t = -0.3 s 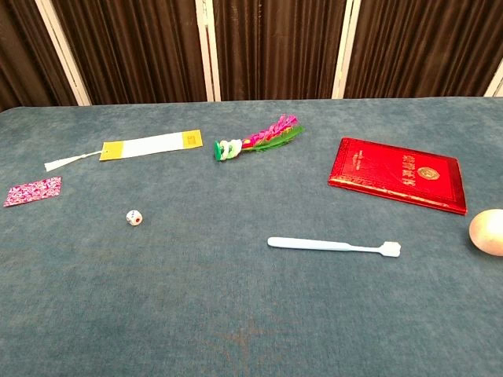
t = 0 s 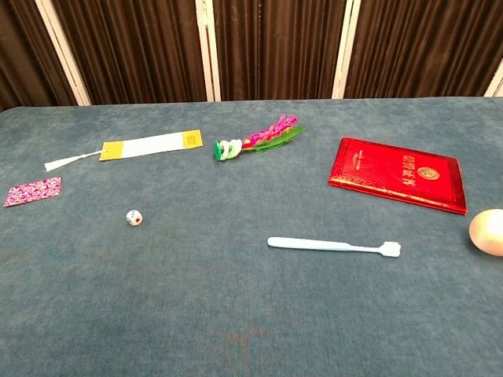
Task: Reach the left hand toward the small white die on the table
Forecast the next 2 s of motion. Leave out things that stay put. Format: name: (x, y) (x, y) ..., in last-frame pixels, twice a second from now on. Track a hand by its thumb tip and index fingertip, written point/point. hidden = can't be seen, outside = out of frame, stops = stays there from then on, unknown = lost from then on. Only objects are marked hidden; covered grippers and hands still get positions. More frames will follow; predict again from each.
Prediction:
small white die: (134, 218) (134, 218) (134, 218) (133, 218) (124, 225)
black and silver robot hand: outside outside (93, 234)/(131, 203) (94, 248)/(132, 214) (71, 268)/(113, 232)

